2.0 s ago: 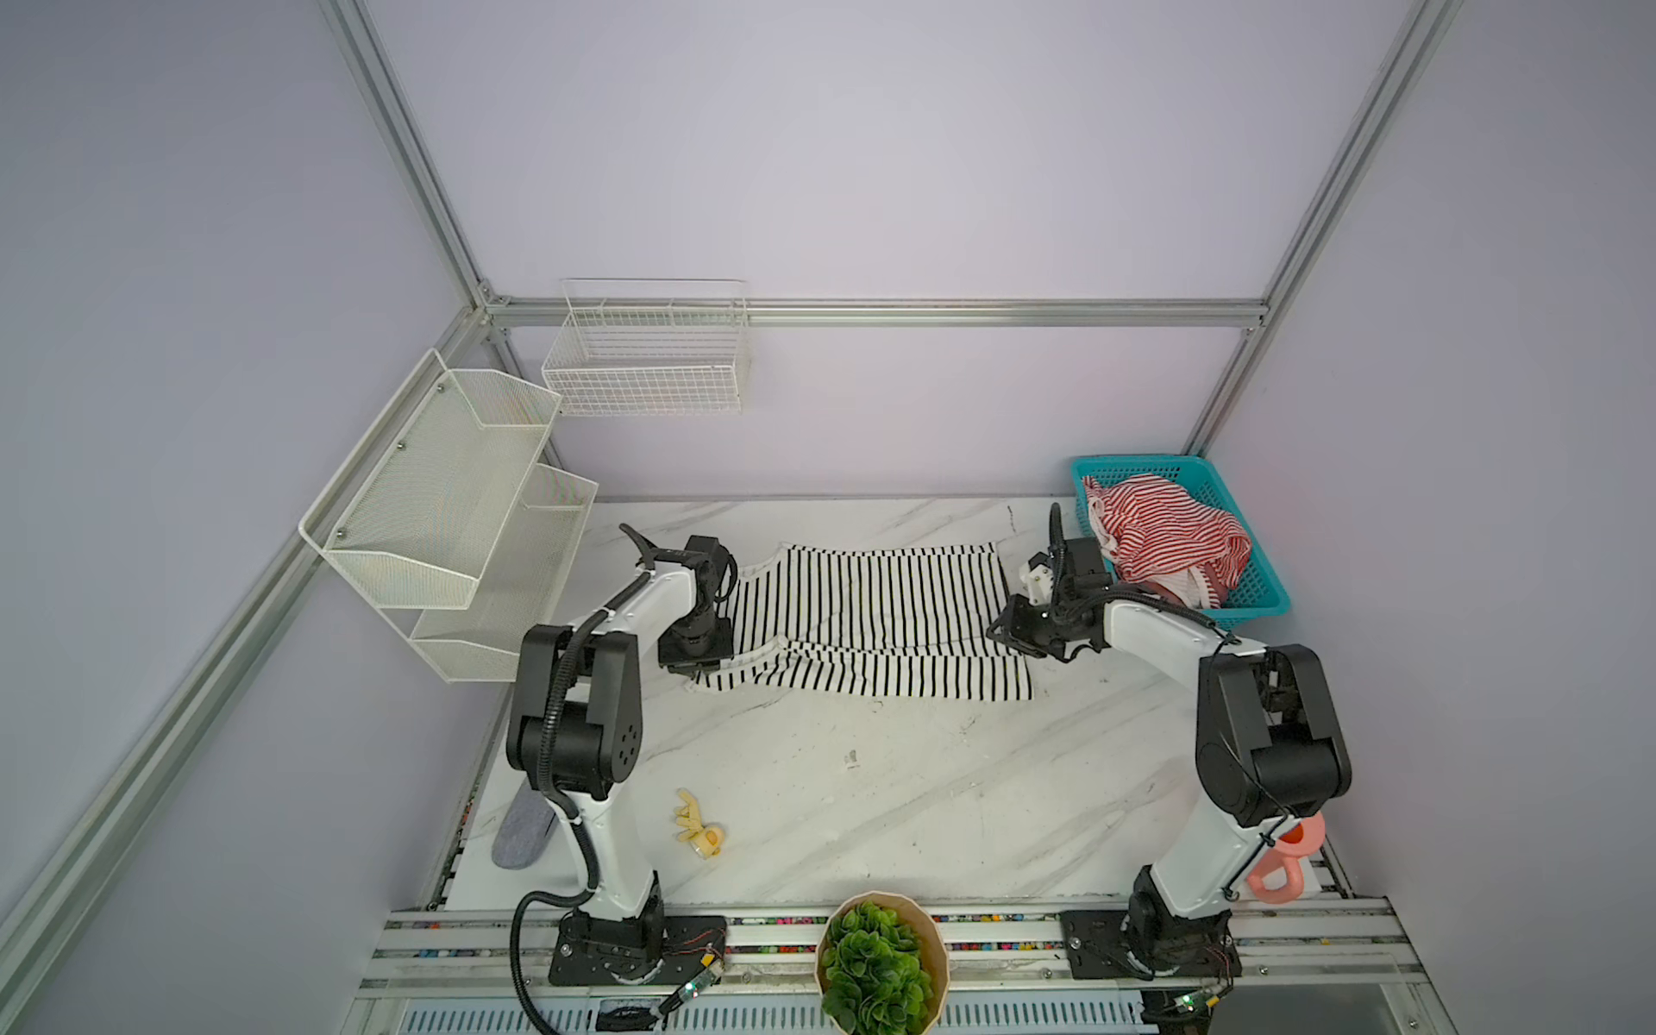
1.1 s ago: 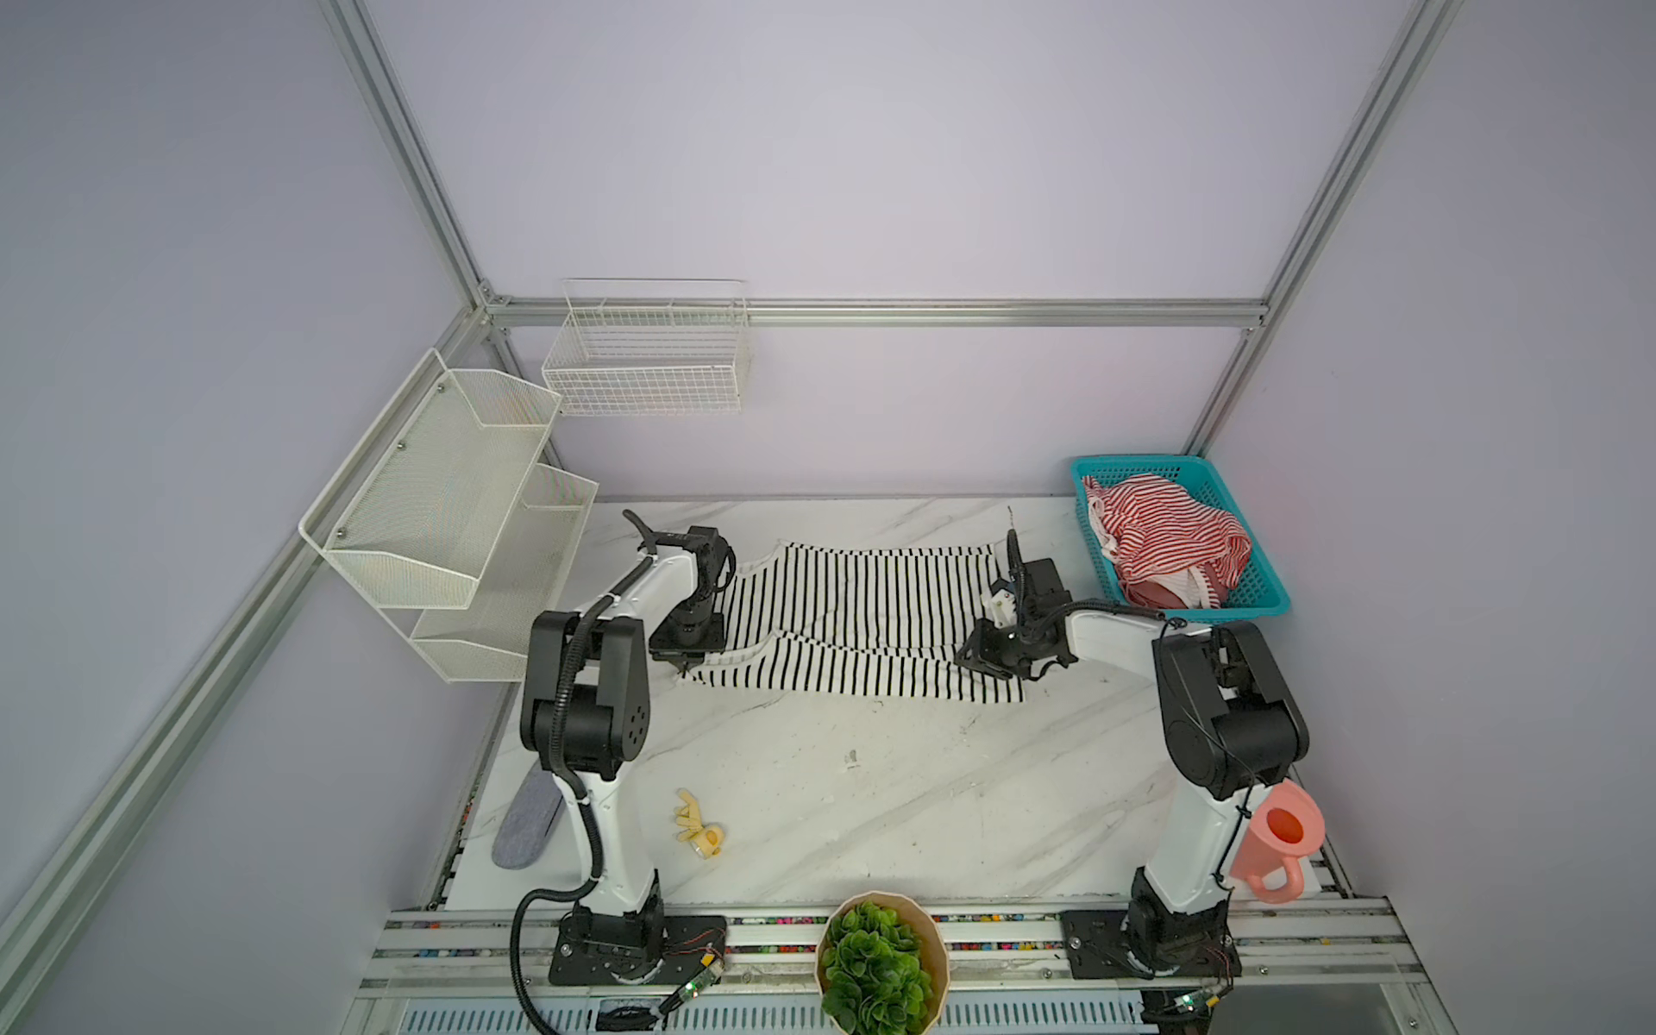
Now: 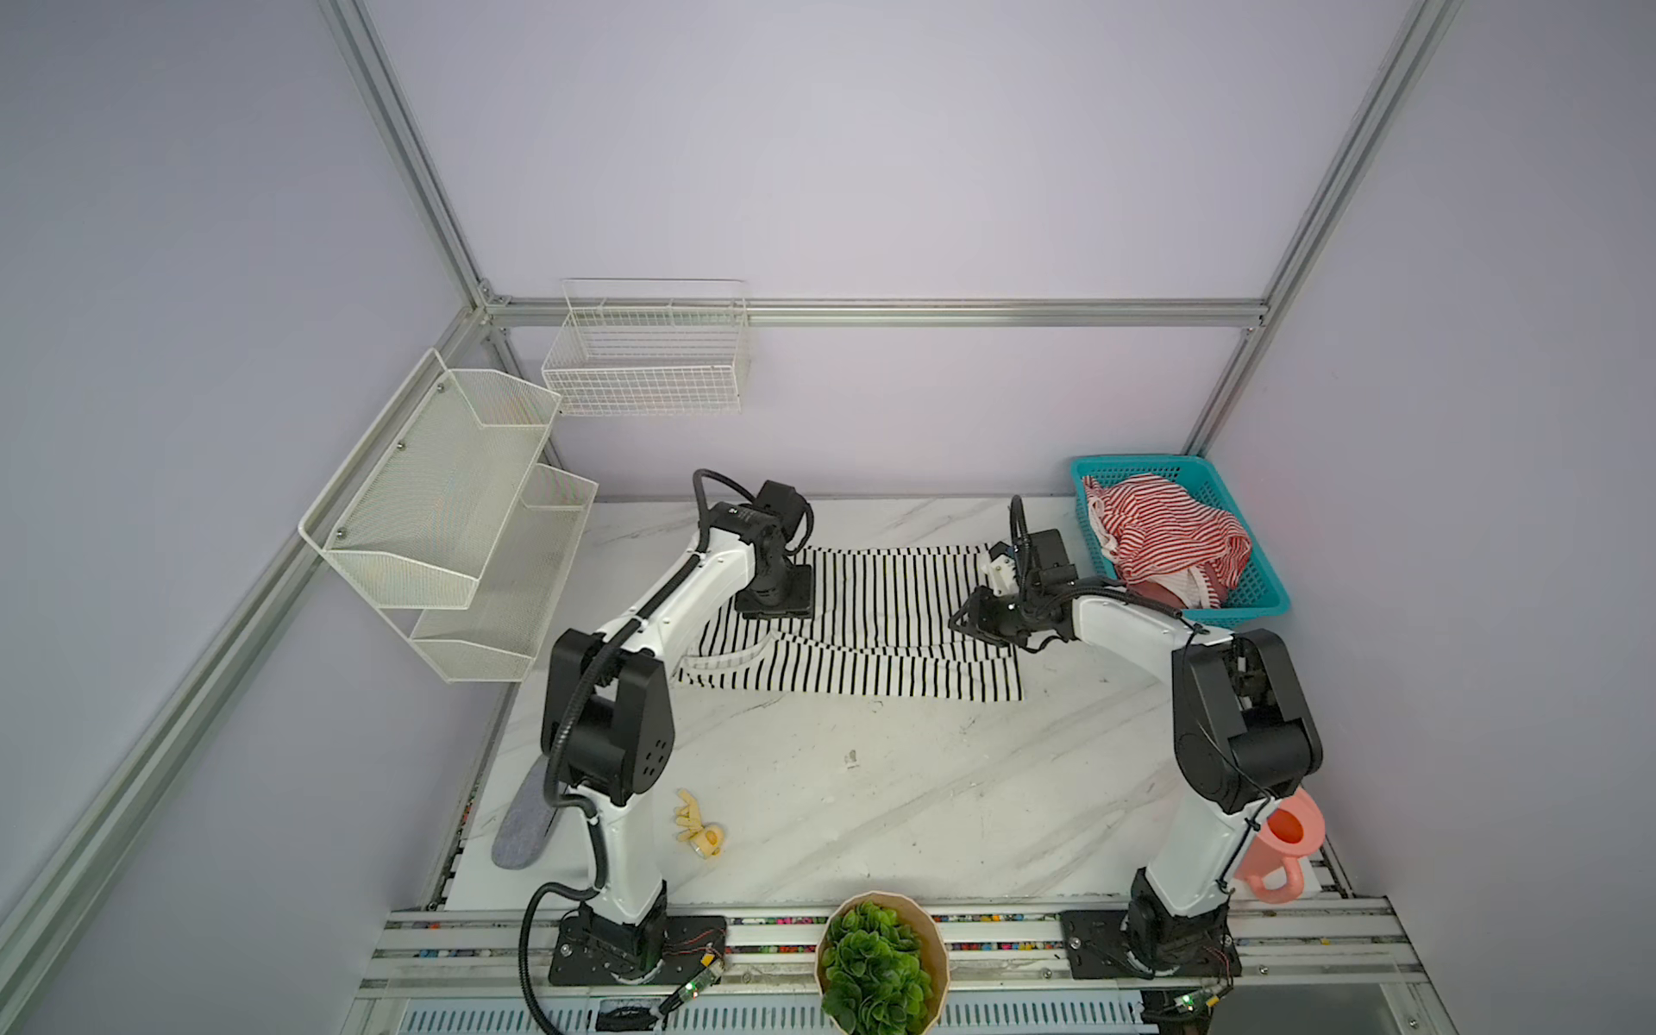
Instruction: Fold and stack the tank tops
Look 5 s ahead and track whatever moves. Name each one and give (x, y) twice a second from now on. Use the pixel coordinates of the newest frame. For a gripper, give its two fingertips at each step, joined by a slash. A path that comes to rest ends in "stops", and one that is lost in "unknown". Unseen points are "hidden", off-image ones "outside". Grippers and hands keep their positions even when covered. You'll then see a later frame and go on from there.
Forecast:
robot's left gripper: (772, 614)/(805, 613) (792, 647)/(819, 645) (781, 683)/(808, 679) (778, 658)/(810, 652) (783, 535)/(816, 531) (759, 551)/(790, 546) (769, 559)/(795, 553) (774, 557)/(797, 551) stops
robot's right gripper: (948, 625)/(959, 629) (948, 655)/(959, 660) (956, 671)/(967, 675) (959, 665)/(971, 671) (973, 565)/(990, 573) (989, 566)/(1003, 573) (989, 567)/(1001, 573) stops

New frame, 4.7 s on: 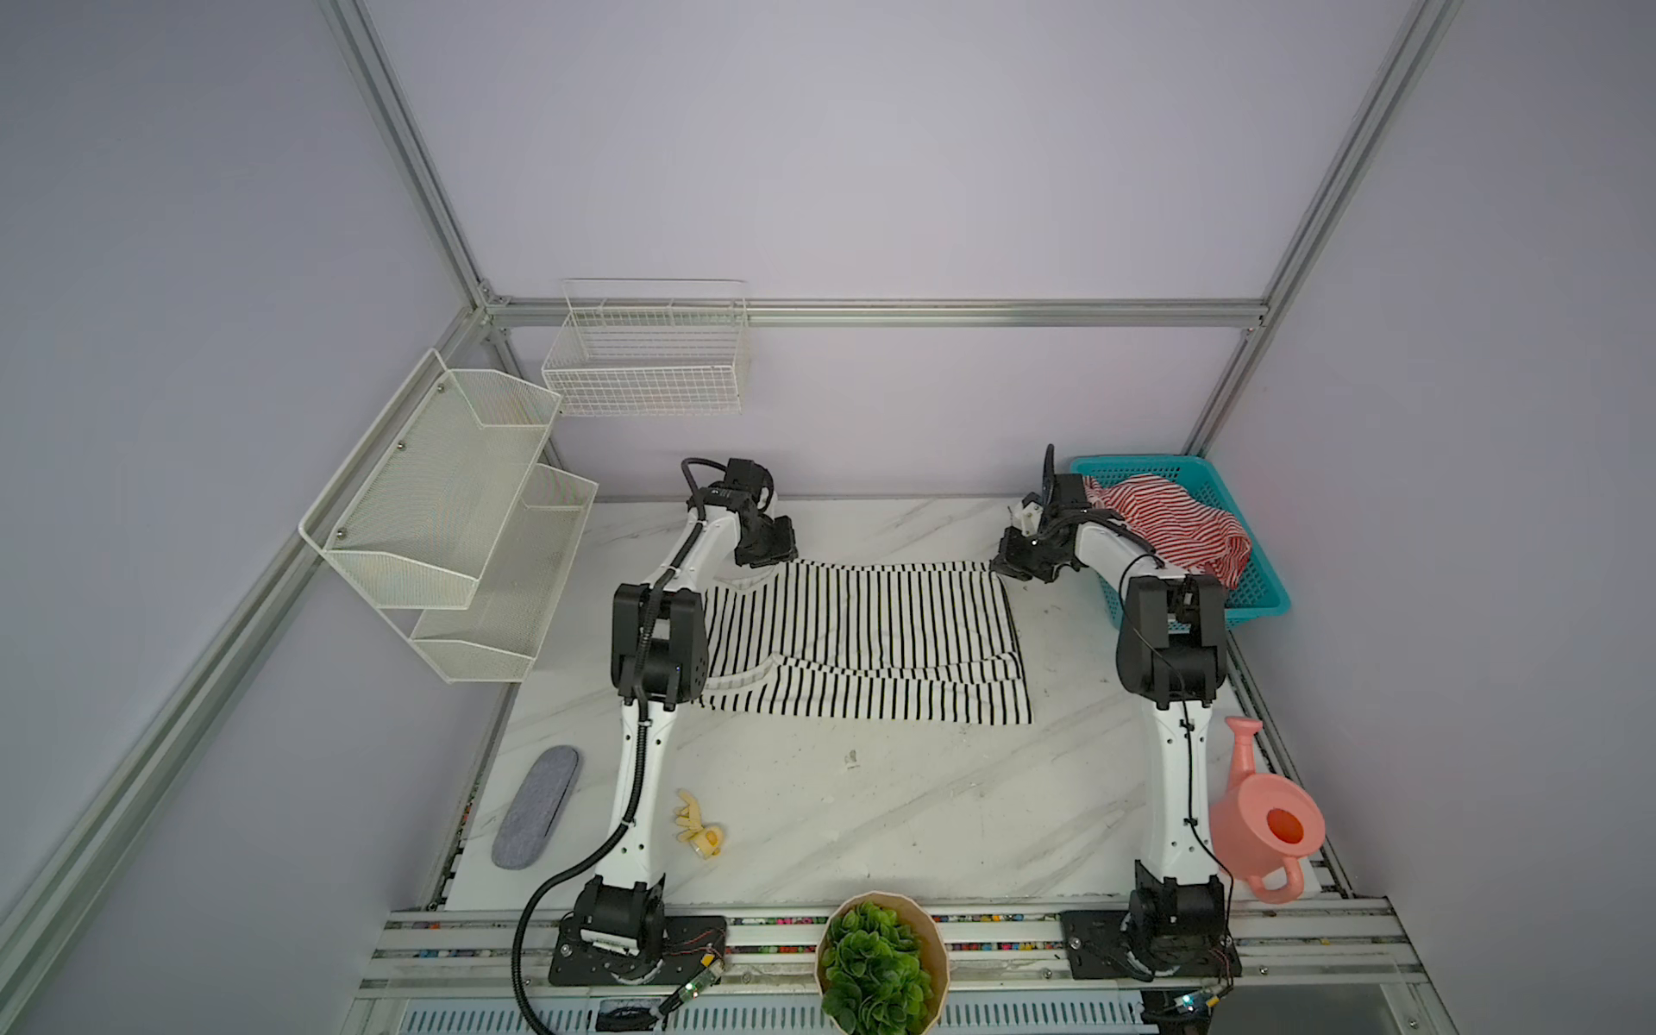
robot's left gripper: (781, 558)/(797, 553) (781, 563)/(798, 559) (775, 561)/(794, 556) (772, 560)/(795, 555) (761, 560)/(786, 554) (765, 559)/(782, 555) (771, 558)/(782, 555) (777, 559)/(777, 559) (776, 552)/(776, 551) (775, 576)/(775, 576) (767, 597)/(768, 597)
robot's right gripper: (990, 566)/(992, 567) (990, 566)/(991, 567) (988, 571)/(988, 571) (987, 571)/(988, 571) (986, 571)/(986, 571) (986, 572)/(986, 572) (985, 572)/(986, 572) (985, 572)/(986, 572) (990, 586)/(990, 586) (996, 598)/(997, 598) (1002, 606)/(1003, 606)

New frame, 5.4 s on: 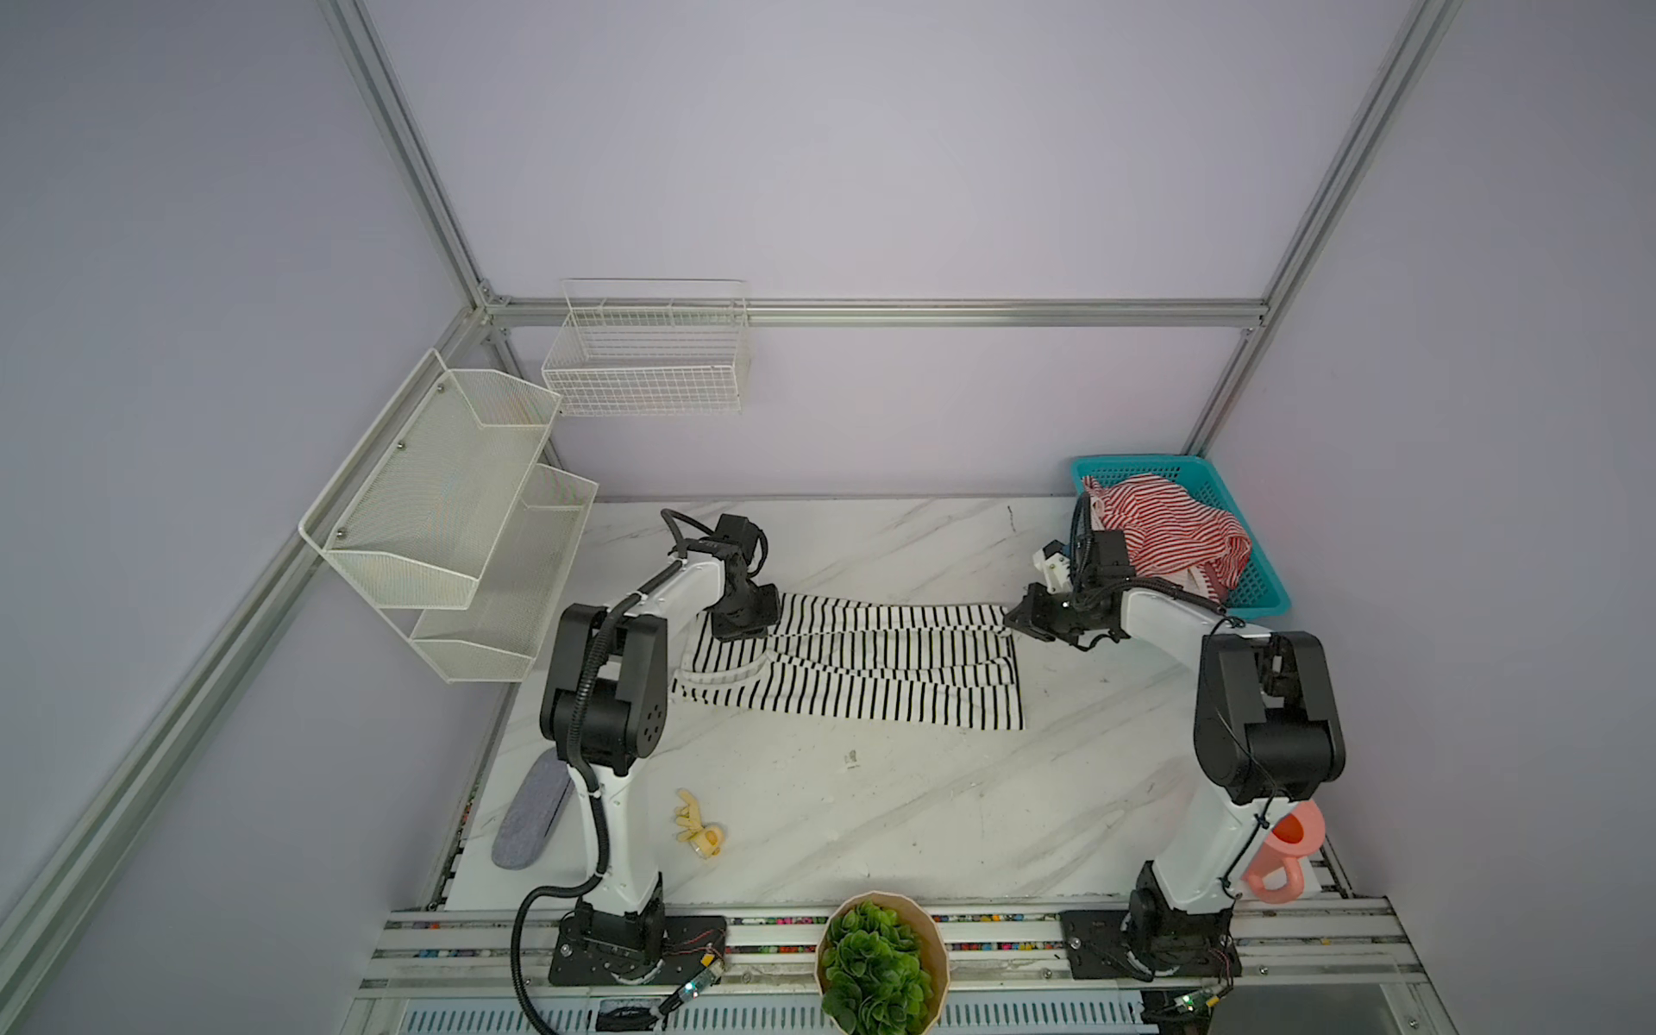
robot's left gripper: (766, 633)/(766, 633) (764, 652)/(765, 651) (749, 643)/(769, 638) (763, 577)/(780, 573) (719, 596)/(735, 591) (690, 620)/(706, 615) (695, 594)/(710, 589) (765, 638)/(779, 634) (772, 614)/(785, 611) (815, 569)/(829, 570) (841, 559)/(859, 560)
robot's right gripper: (1006, 621)/(1006, 621) (1007, 658)/(1007, 658) (1021, 626)/(1031, 631) (982, 614)/(989, 617) (980, 645)/(988, 648) (988, 651)/(995, 654) (999, 634)/(1005, 637) (978, 631)/(986, 634) (994, 649)/(1005, 651) (986, 706)/(997, 707) (943, 763)/(954, 766)

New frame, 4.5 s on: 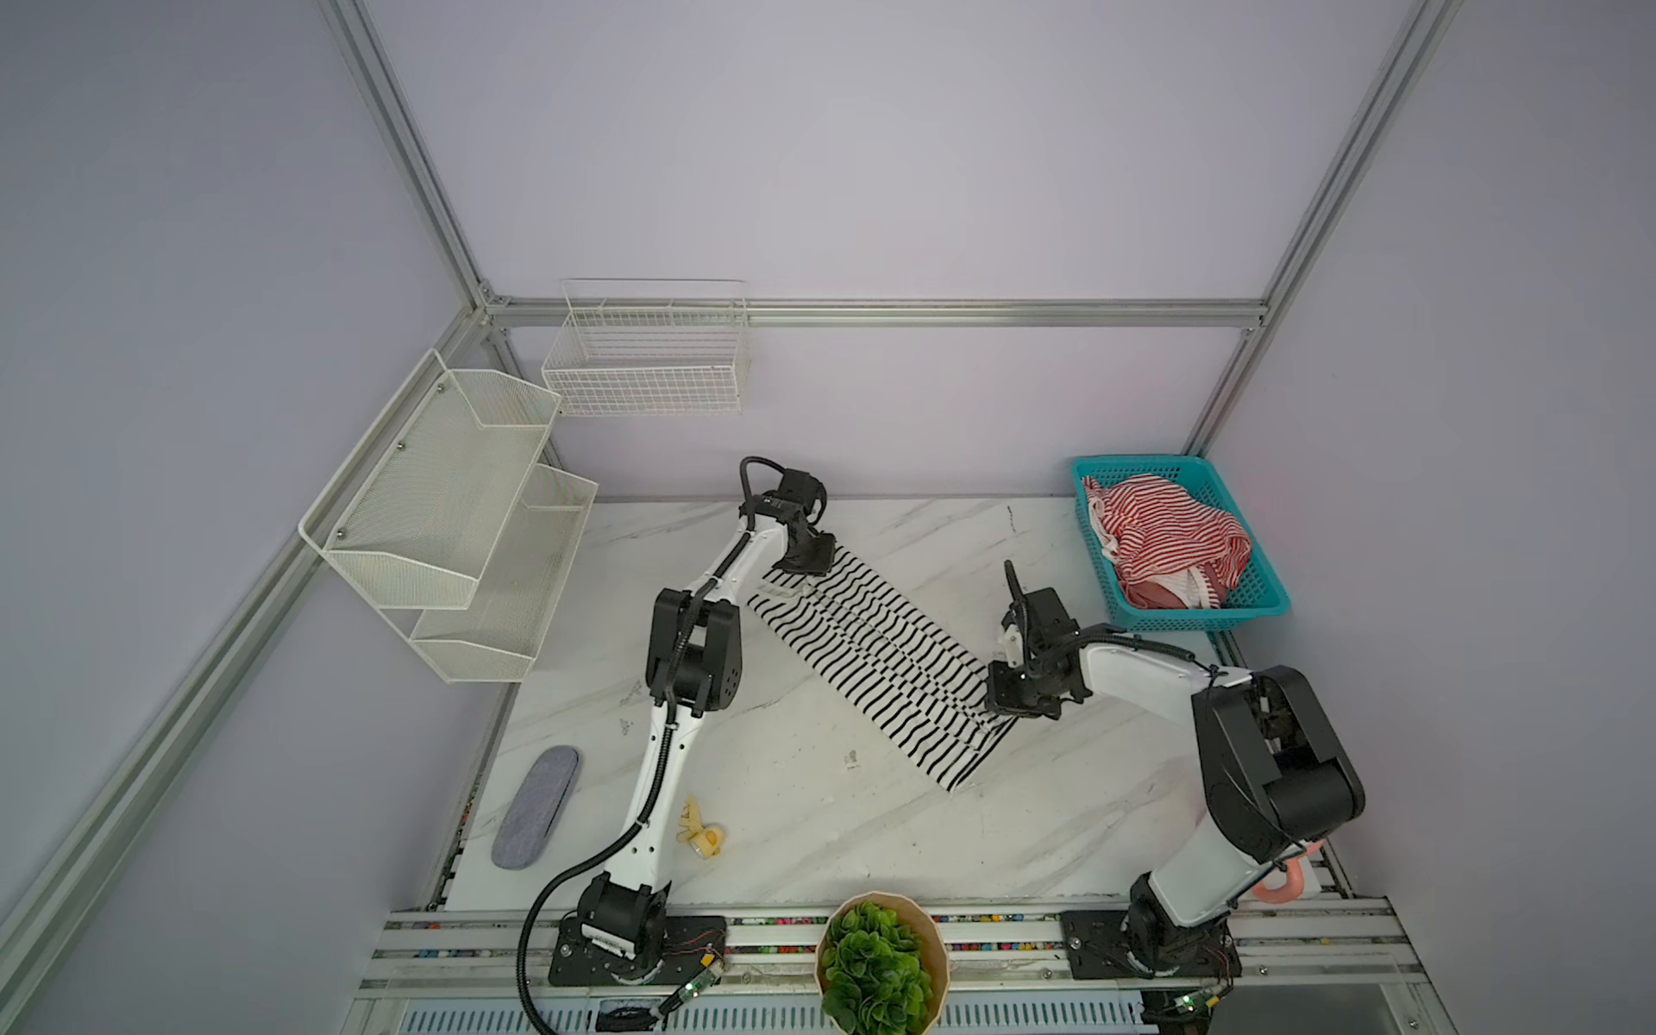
robot's left gripper: (815, 569)/(829, 570) (841, 559)/(859, 560) (864, 549)/(882, 546) (849, 529)/(875, 526) (787, 607)/(821, 605) (792, 763)/(827, 759) (797, 805)/(830, 796) (822, 803)/(834, 799) (796, 826)/(827, 814) (793, 836)/(819, 825) (808, 829)/(811, 828)
robot's right gripper: (986, 706)/(997, 707) (943, 763)/(954, 766) (900, 781)/(915, 786) (885, 747)/(902, 753) (924, 732)/(950, 741) (936, 776)/(961, 783) (928, 785)/(951, 792) (926, 794)/(933, 796) stops

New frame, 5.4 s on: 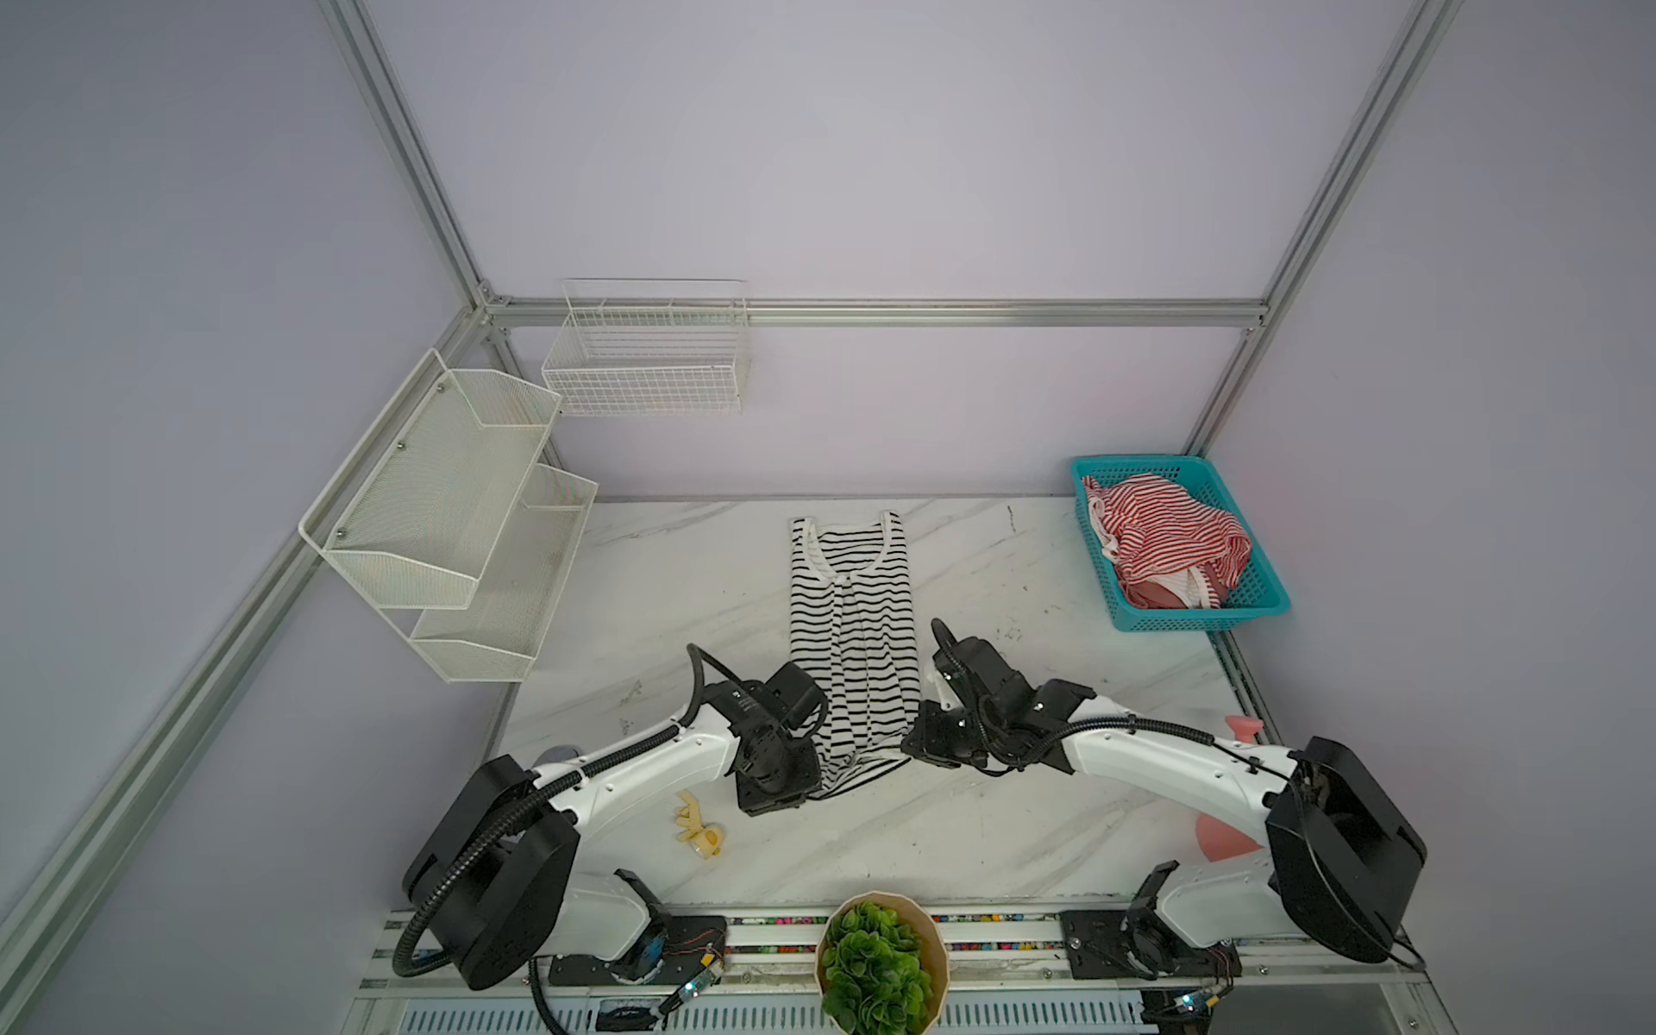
black-and-white striped tank top: (854, 655) (854, 626) (858, 613) (859, 602) stops
robot's left gripper: (799, 802)/(800, 802) (798, 703)/(799, 703) (805, 635)/(806, 635) (806, 614)/(807, 614) (806, 603)/(806, 602) (791, 571)/(802, 568) (798, 580)/(801, 579) (817, 626)/(818, 626) (817, 601)/(819, 600) (808, 566)/(811, 564) (774, 589)/(800, 582)
robot's right gripper: (905, 748)/(906, 749) (906, 683)/(907, 683) (903, 626)/(905, 626) (903, 599)/(904, 600) (902, 587)/(903, 588) (901, 571)/(913, 576) (902, 578)/(903, 578) (881, 600)/(881, 600) (879, 599)/(880, 599) (894, 581)/(894, 581) (919, 589)/(931, 594)

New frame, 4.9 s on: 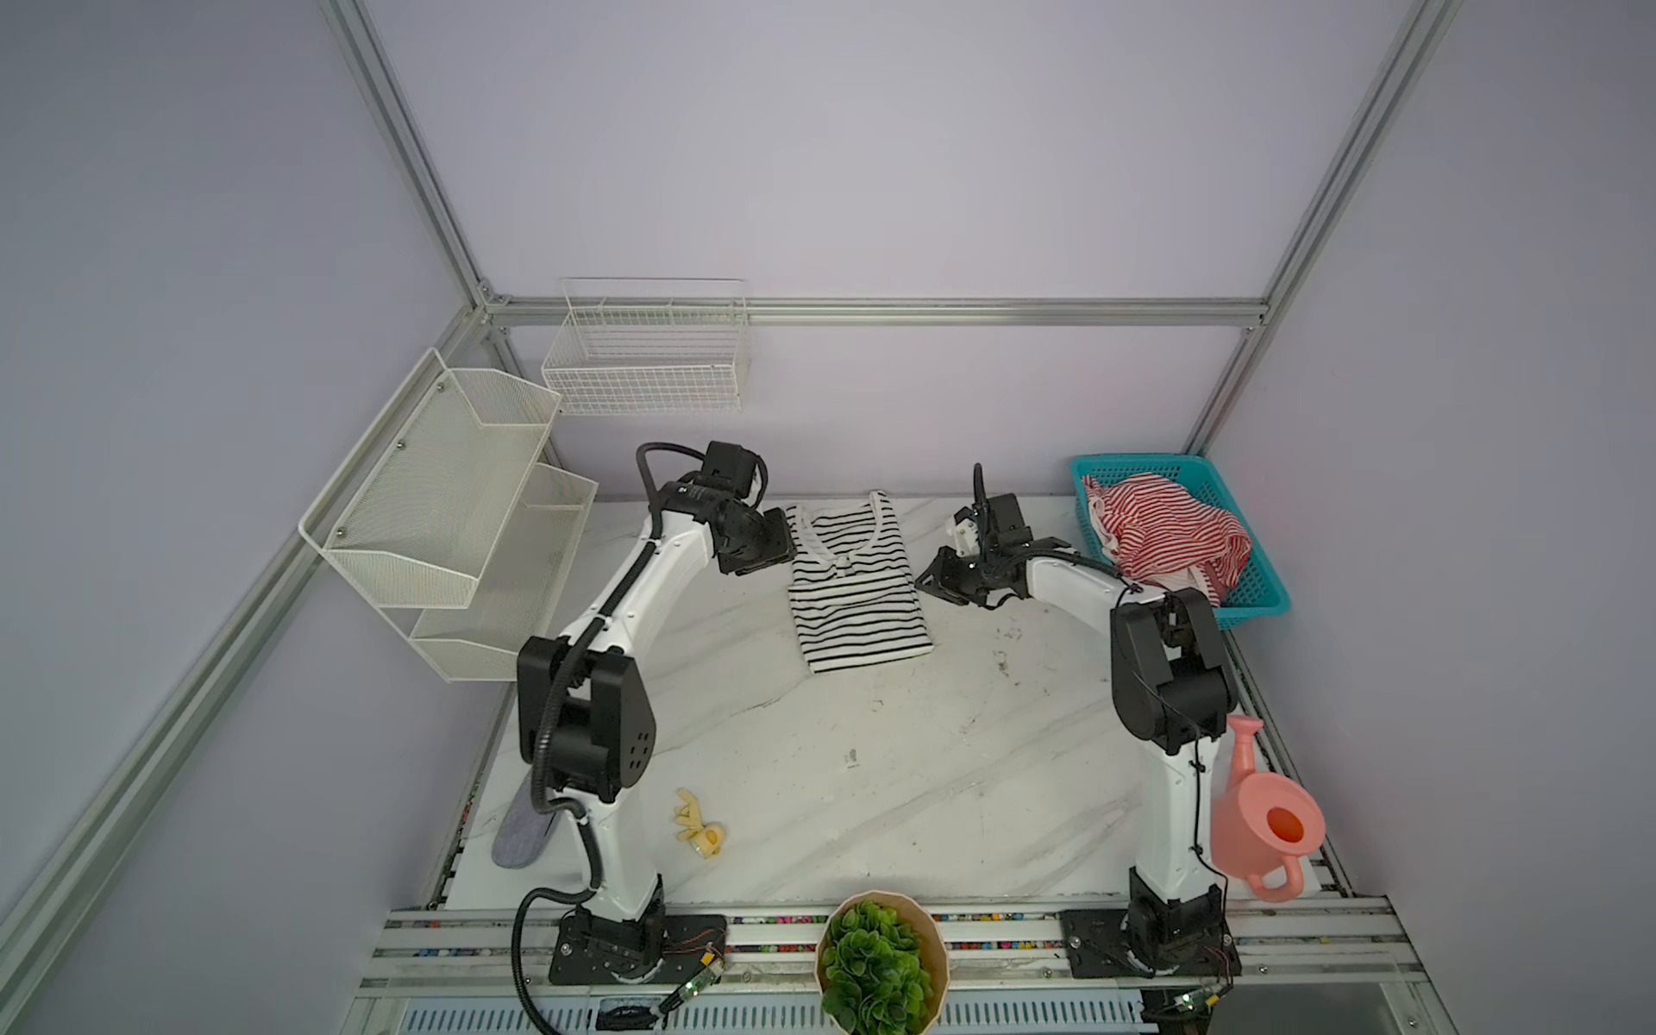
black-and-white striped tank top: (856, 590) (856, 590) (855, 590) (854, 590) (857, 629) (861, 652) (865, 644) (870, 625) (878, 613) stops
robot's left gripper: (773, 562)/(798, 554) (791, 678)/(817, 670) (802, 674)/(825, 664) (813, 676)/(817, 675) (808, 704)/(808, 704) (807, 736)/(807, 736) (821, 662)/(821, 661) (825, 596)/(826, 596) (823, 568)/(829, 565) (818, 540)/(827, 535) (809, 591)/(845, 574)
robot's right gripper: (915, 585)/(924, 589) (925, 637)/(944, 645) (919, 644)/(935, 651) (917, 657)/(918, 657) (913, 685)/(914, 685) (921, 718)/(922, 718) (912, 667)/(913, 667) (932, 609)/(933, 609) (931, 566)/(932, 568) (934, 545)/(948, 562) (933, 567)/(949, 581)

